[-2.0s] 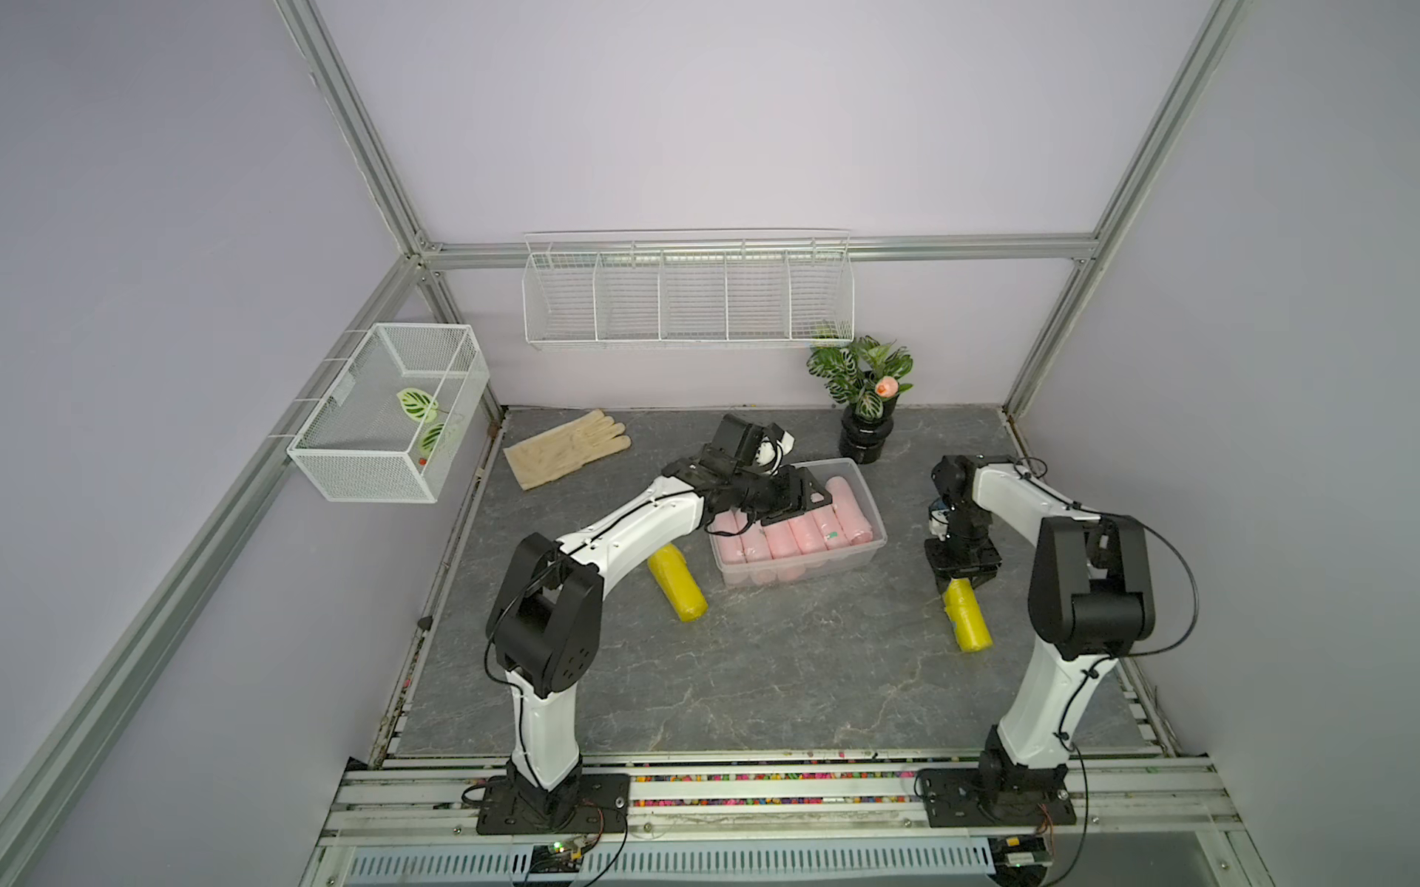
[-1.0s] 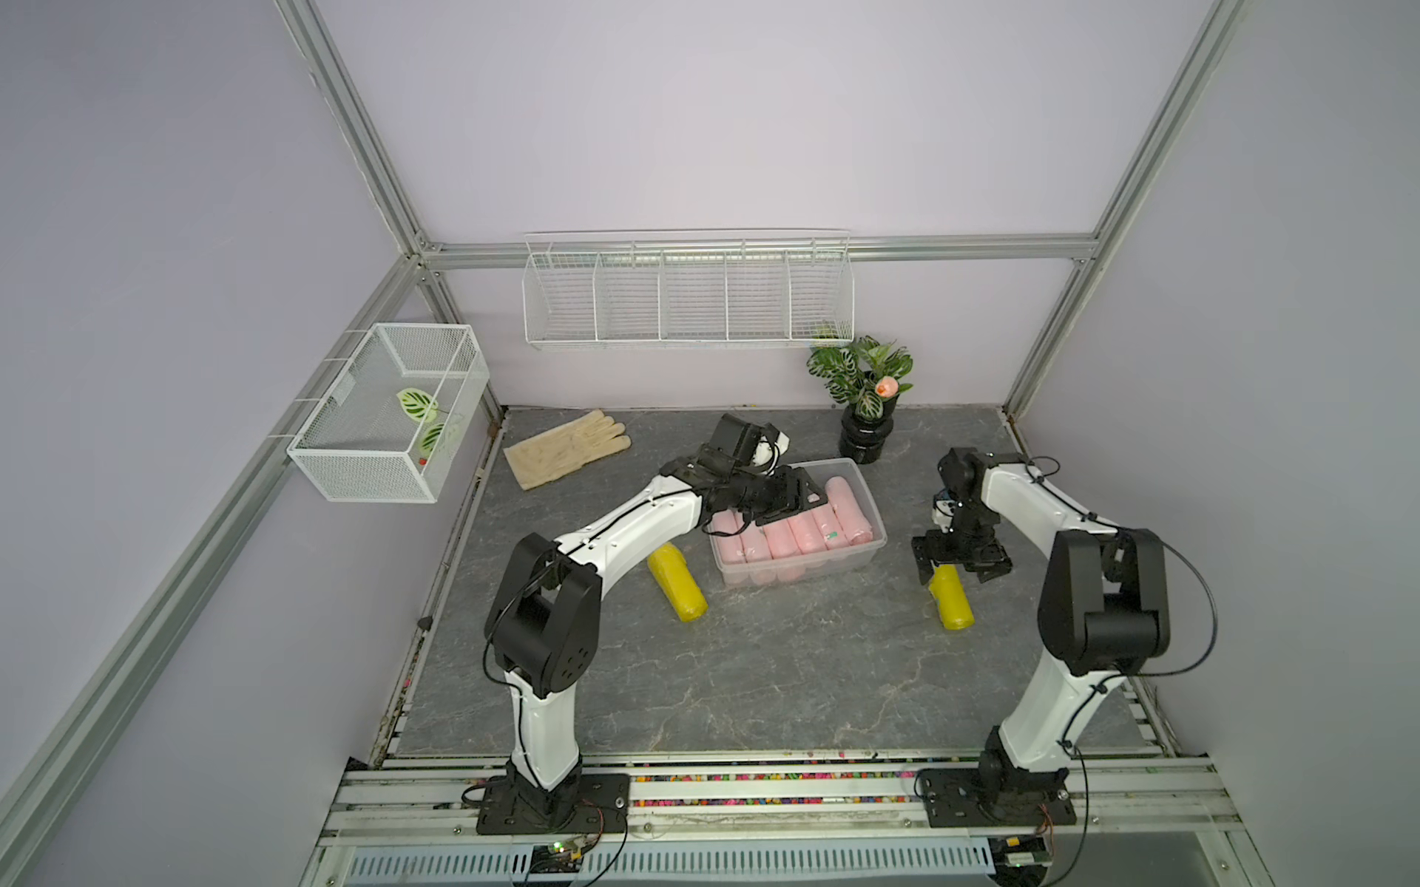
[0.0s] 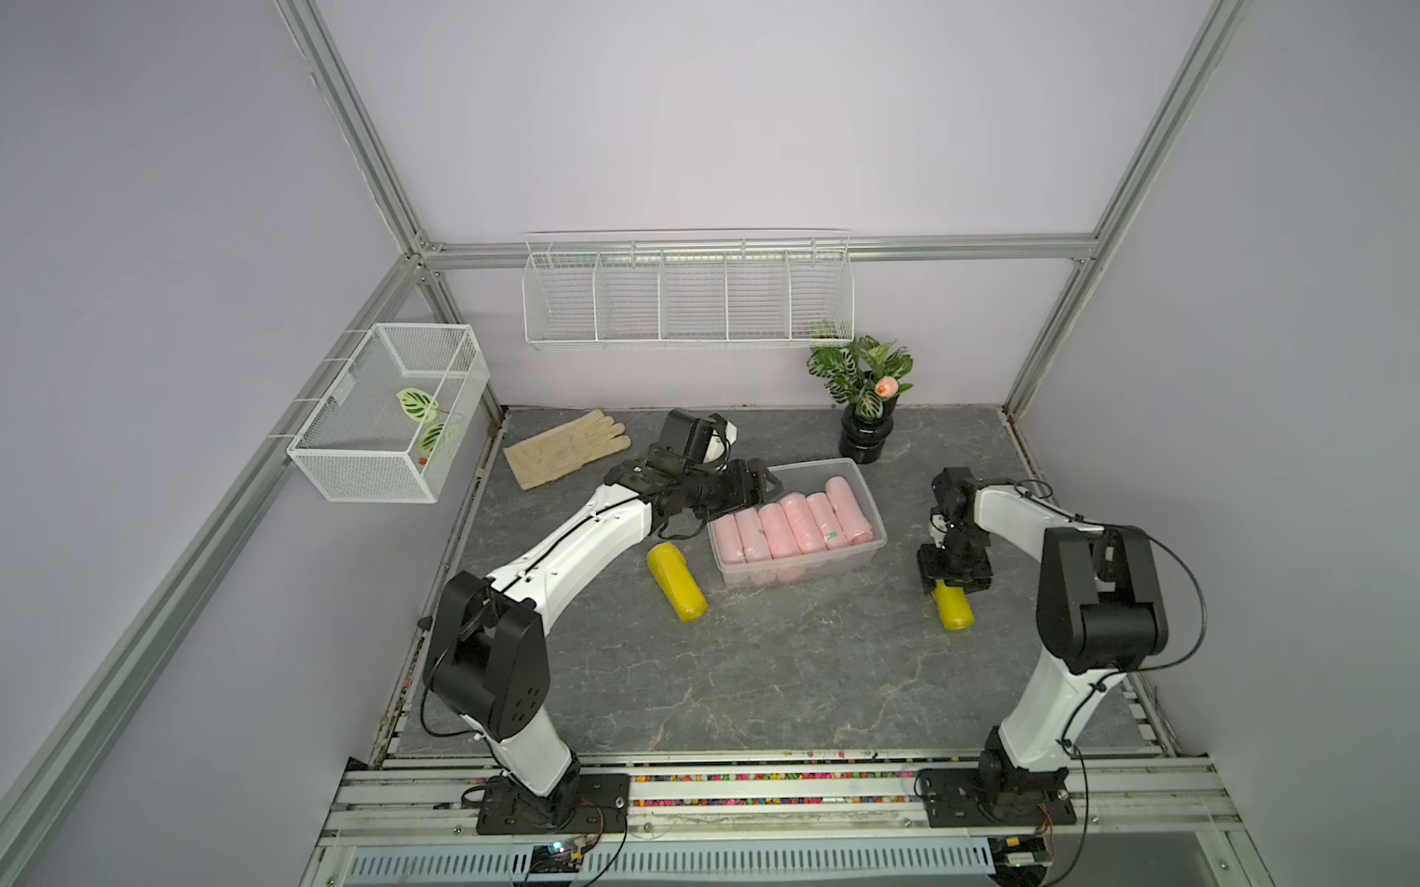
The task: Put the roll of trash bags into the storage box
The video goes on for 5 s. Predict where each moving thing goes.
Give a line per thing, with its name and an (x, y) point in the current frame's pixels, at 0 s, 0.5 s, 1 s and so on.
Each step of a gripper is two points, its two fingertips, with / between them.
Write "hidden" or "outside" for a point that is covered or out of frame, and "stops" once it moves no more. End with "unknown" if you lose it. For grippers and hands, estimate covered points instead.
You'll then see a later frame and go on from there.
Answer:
yellow trash bag roll: (950, 594) (912, 545) (874, 496) (821, 490) (759, 512) (733, 524) stops
robot's left gripper: (745, 500)/(780, 488) (717, 502)/(752, 487) (681, 502)/(714, 484) (674, 506)/(707, 488) (662, 512)/(695, 492) (661, 515)/(694, 495) (661, 516)/(693, 496) (660, 515)/(693, 495) (652, 523)/(687, 502) (638, 574)/(676, 548) (645, 602)/(684, 577)
robot's right gripper: (927, 592)/(961, 593) (935, 589)/(961, 590) (889, 503)/(914, 505) (770, 483)/(792, 484) (722, 513)/(742, 515) (713, 524)/(734, 528) (709, 527)/(741, 533) (714, 524)/(751, 529) (733, 509)/(775, 510) (782, 513)/(827, 511) (830, 525)/(876, 525)

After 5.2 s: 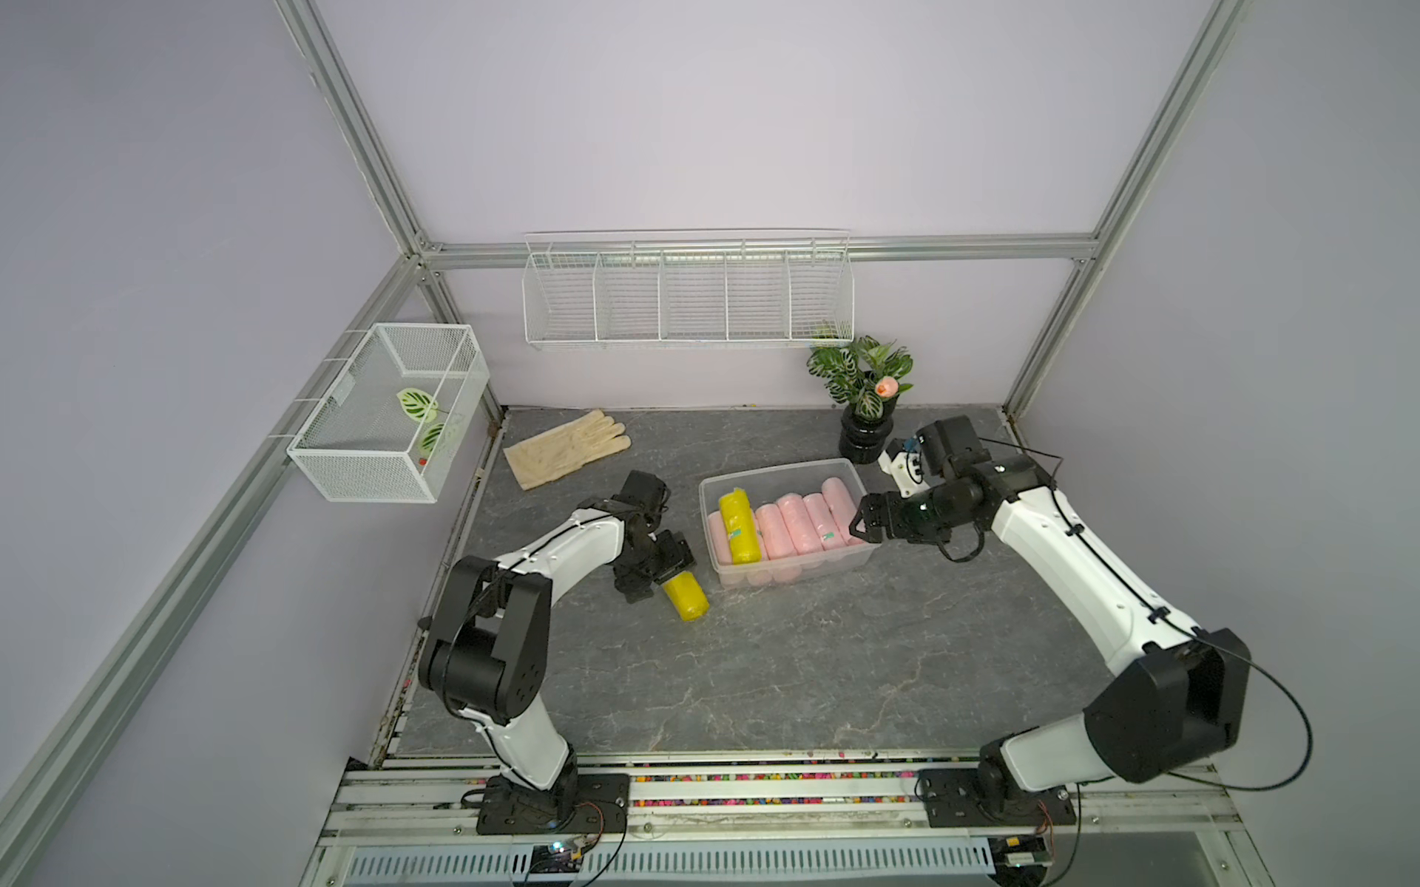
yellow trash bag roll: (677, 581) (677, 581) (677, 584) (677, 581) (677, 574) (697, 501) (742, 479) (758, 492) (763, 509) stops
robot's left gripper: (653, 593)/(692, 570) (651, 597)/(691, 575) (659, 596)/(693, 579) (665, 593)/(689, 582) (667, 579)/(690, 567) (686, 497)/(710, 487) (742, 486)/(766, 480) (765, 503)/(788, 497) (758, 511)/(783, 505) stops
robot's right gripper: (851, 531)/(896, 533) (866, 539)/(911, 542) (873, 547)/(917, 551) (876, 546)/(920, 552) (878, 547)/(921, 553) (878, 547)/(922, 553) (879, 548)/(923, 554) (879, 552)/(923, 559) (879, 556)/(923, 563) (879, 556)/(923, 563) (873, 542)/(915, 549)

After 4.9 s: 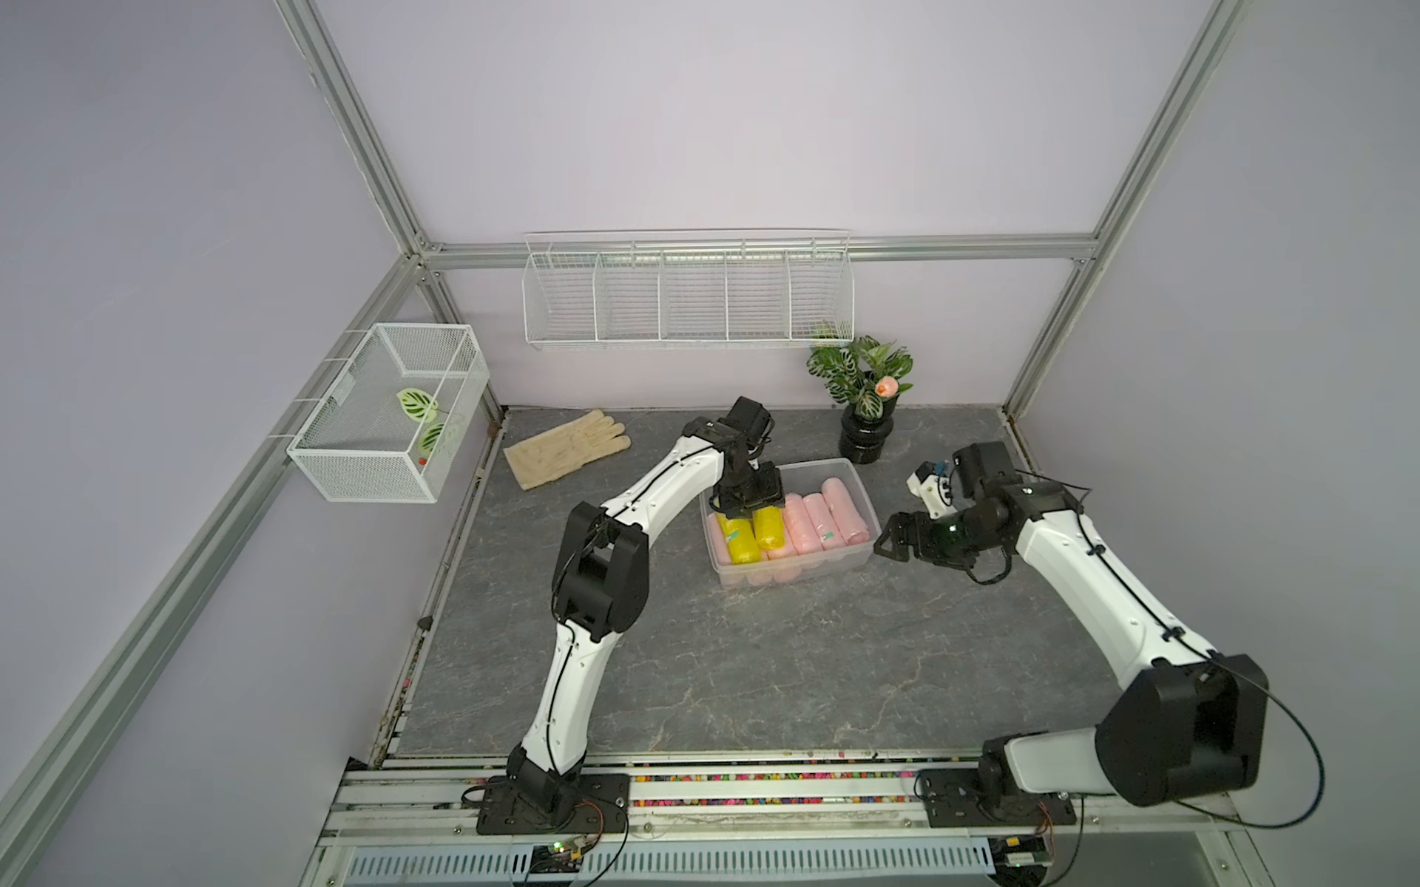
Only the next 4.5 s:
robot's left gripper: (755, 515)/(785, 506) (750, 507)/(782, 497) (731, 495)/(765, 483) (702, 509)/(735, 495) (692, 510)/(724, 494) (691, 513)/(723, 497) (678, 517)/(719, 499) (566, 512)/(623, 492) (498, 559)/(554, 532) (509, 544)/(562, 521)
robot's right gripper: (875, 549)/(918, 556) (826, 513)/(865, 516) (779, 523)/(813, 526) (758, 502)/(791, 507) (745, 507)/(773, 512) (749, 516)/(769, 518) (747, 528)/(790, 531) (820, 472)/(870, 470) (902, 559)/(957, 554) (922, 529)/(977, 533)

